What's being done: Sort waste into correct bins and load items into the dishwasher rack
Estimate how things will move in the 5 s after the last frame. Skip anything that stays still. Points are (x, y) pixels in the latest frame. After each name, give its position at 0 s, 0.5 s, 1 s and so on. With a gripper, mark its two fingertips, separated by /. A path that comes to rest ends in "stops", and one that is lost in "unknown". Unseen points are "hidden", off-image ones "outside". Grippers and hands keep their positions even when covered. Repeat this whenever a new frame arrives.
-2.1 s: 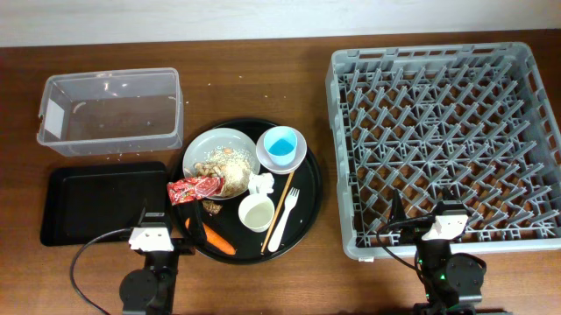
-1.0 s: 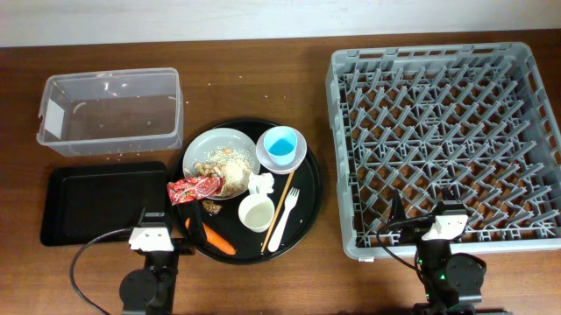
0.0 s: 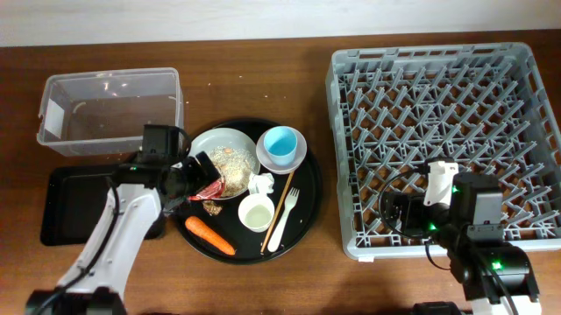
red snack wrapper: (198, 188) (187, 163) (163, 114) hidden (138, 116) (138, 116) (138, 116) (138, 116) (138, 116) hidden (138, 116)
white cup: (257, 213) (257, 213) (257, 213) (256, 213) (257, 212) (308, 190) (334, 174) (409, 177) (520, 191) (512, 197) (514, 198)
robot's left gripper: (181, 197)/(214, 173) (190, 187)/(195, 181) (145, 92)/(145, 92) (187, 166)/(207, 158) (237, 212)/(240, 212) (295, 173)/(295, 173) (318, 175)/(318, 175) (200, 178)/(200, 178) (189, 180)/(189, 180) (220, 139)/(233, 137) (259, 137)/(273, 137)
robot's right gripper: (381, 195)/(423, 194) (379, 196)/(421, 195) (379, 196)/(421, 195) (379, 196)/(421, 195) (379, 198)/(421, 198) (342, 192)/(361, 165) (341, 200)/(340, 178) (387, 156)/(403, 158) (520, 186)/(541, 203) (447, 156)/(488, 177) (421, 162)/(465, 175)

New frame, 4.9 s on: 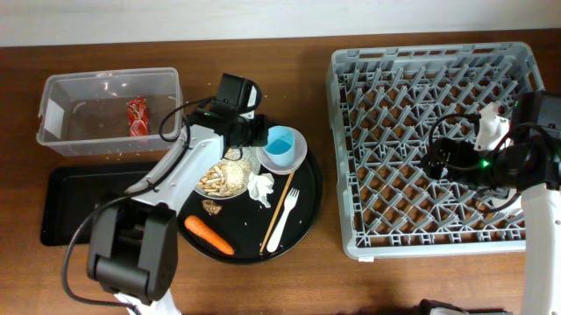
light blue cup: (280, 145) (298, 143) (329, 139) (410, 128) (511, 112) (503, 148) stops
pale pink bowl: (281, 151) (280, 151) (280, 151) (281, 151) (281, 151) (281, 151) (281, 151) (284, 153) (330, 140) (435, 102) (470, 83)
robot's left gripper: (253, 132)/(267, 132) (247, 110)/(247, 110) (299, 131)/(299, 131) (313, 139)/(315, 142) (199, 160)/(237, 161) (192, 159)/(232, 160) (164, 168)/(208, 159) (144, 174)/(188, 159) stops
robot's right gripper: (422, 162)/(465, 175) (424, 159)/(468, 172) (331, 185)/(331, 139) (330, 169)/(331, 143) (501, 113)/(528, 125) (494, 132)/(535, 154) (320, 118)/(361, 106) (298, 146)/(312, 142) (326, 113)/(326, 113) (554, 110)/(555, 110) (473, 88)/(474, 87)

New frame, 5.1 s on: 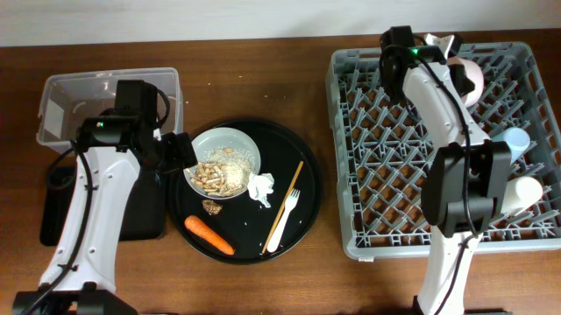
pale pink bowl: (465, 82) (446, 86) (428, 90) (421, 92) stops
crumpled white napkin: (260, 189) (260, 189) (260, 189) (260, 189) (160, 119) (160, 119) (160, 119) (160, 118) hidden hidden (160, 118)
grey plate: (222, 164) (222, 164) (222, 164) (222, 164) (222, 164) (220, 164) (217, 164) (214, 164) (188, 171) (147, 185) (134, 179)
rice and peanut shell leftovers: (222, 172) (222, 172) (222, 172) (222, 172) (222, 172) (221, 173) (219, 173) (216, 173) (191, 180) (150, 192) (125, 201)
white plastic fork: (283, 220) (283, 220) (283, 220) (283, 220) (283, 220) (284, 217) (285, 213) (287, 209) stops
wooden chopstick: (282, 207) (282, 207) (282, 207) (282, 207) (282, 207) (282, 205) (283, 201) (283, 197) stops
robot's left gripper: (144, 176)/(189, 160) (144, 175)/(189, 159) (232, 186)/(262, 187) (252, 191)/(254, 191) (129, 103)/(135, 101) (244, 152)/(269, 152) (259, 169)/(276, 170) (256, 171)/(256, 171) (240, 172)/(240, 172) (181, 167)/(181, 167) (152, 154)/(152, 154)
robot's right gripper: (470, 89)/(470, 89) (426, 101)/(477, 105) (383, 148)/(426, 144) (383, 149)/(426, 145) (383, 149)/(426, 145) (383, 149)/(426, 145) (383, 150)/(426, 146) (384, 154)/(427, 150) (384, 155)/(427, 151) (386, 157)/(431, 153) (387, 158)/(432, 154)

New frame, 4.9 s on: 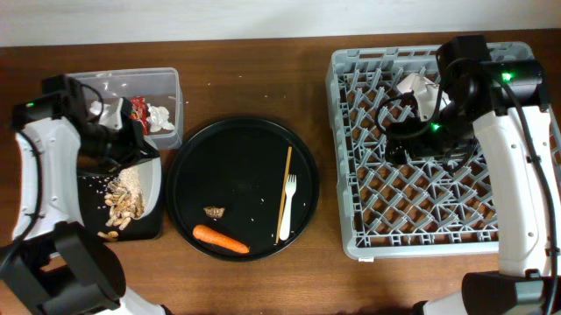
grey plate: (137, 182) (125, 168) (114, 171) (110, 167) (231, 157) (260, 179) (260, 179) (263, 173) (297, 140) (385, 101) (384, 102)
robot's left gripper: (160, 155)/(160, 155) (119, 144)/(119, 144) (113, 151)/(113, 151) (106, 149)/(106, 149) (252, 157)/(252, 157) (242, 163)/(277, 169) (78, 170)/(128, 144) stops
robot's right gripper: (387, 158)/(432, 154) (387, 158)/(432, 154) (388, 160)/(432, 155) (388, 160)/(432, 156) (388, 160)/(432, 156) (384, 161)/(429, 157) (286, 171)/(324, 161) (294, 182)/(298, 182) (361, 98)/(362, 98) (417, 95)/(417, 95) (358, 111)/(383, 107)

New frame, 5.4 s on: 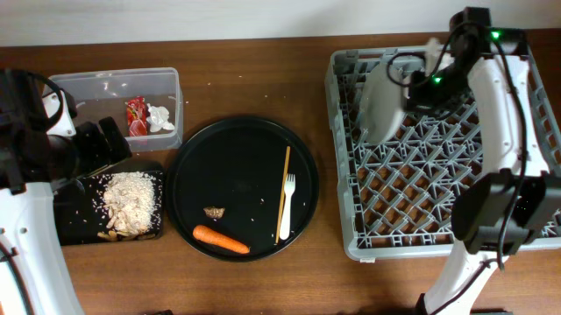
grey plate: (382, 102) (362, 105) stops
white plastic fork: (288, 207) (288, 207) (294, 202) (313, 190) (336, 178) (349, 171) hidden hidden hidden (350, 175) (350, 175)
wooden chopstick: (283, 195) (283, 195) (280, 194) (280, 196) (280, 199) (293, 198) (326, 194) (358, 189) stops
orange carrot: (221, 239) (221, 239) (220, 240) (218, 240) (215, 239) (217, 241) (223, 245) (230, 249) (232, 251) (224, 244) (164, 229)
brown food scrap: (214, 213) (214, 213) (212, 214) (211, 213) (210, 212) (211, 214) (213, 222) (216, 230) hidden hidden (225, 219)
round black tray: (243, 188) (243, 188) (240, 189) (240, 190) (241, 190) (241, 193) (241, 198) (240, 203) stops
robot's left gripper: (78, 171)/(128, 145) (78, 171)/(128, 145) (78, 171)/(128, 145) (78, 171)/(128, 145) (78, 171)/(128, 145) (78, 171)/(128, 145) (78, 171)/(128, 145) (78, 171)/(128, 146) (169, 210)/(210, 189) (222, 253)/(236, 240) (108, 209)/(113, 199)
robot's right gripper: (404, 110)/(404, 110) (358, 121)/(378, 117) (283, 190)/(306, 188) (325, 171)/(325, 171) (360, 177)/(367, 175) (272, 189)/(296, 186) (282, 197)/(282, 197) (359, 180)/(360, 180) (423, 159)/(474, 169) (418, 163)/(467, 174) (418, 163)/(467, 174)

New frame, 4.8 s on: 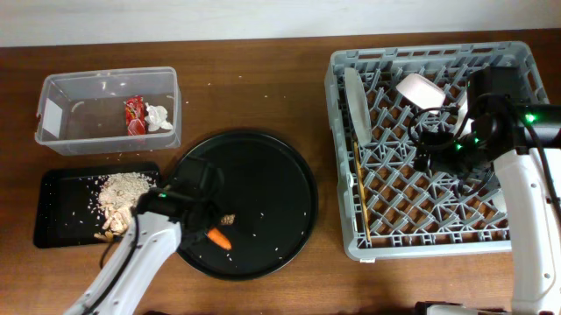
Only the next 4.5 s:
orange carrot: (209, 230) (97, 227) stops
brown food scrap: (226, 220) (224, 219) (224, 219) (229, 218) hidden (91, 208) stops
robot's left gripper: (206, 238)/(214, 232) (90, 233)/(93, 222) (184, 206)/(220, 182) (227, 219)/(232, 214) (82, 224)/(85, 218) (158, 190)/(203, 180) (130, 240)/(183, 235) (133, 257)/(185, 251) (133, 257)/(185, 251) (145, 212)/(193, 210)
robot's right gripper: (418, 163)/(467, 174) (418, 163)/(467, 174) (418, 163)/(467, 174) (418, 164)/(467, 175) (418, 165)/(467, 175) (388, 165)/(430, 168) (406, 203)/(455, 203) (403, 190)/(453, 183) (388, 194)/(433, 187) (388, 194)/(433, 187)

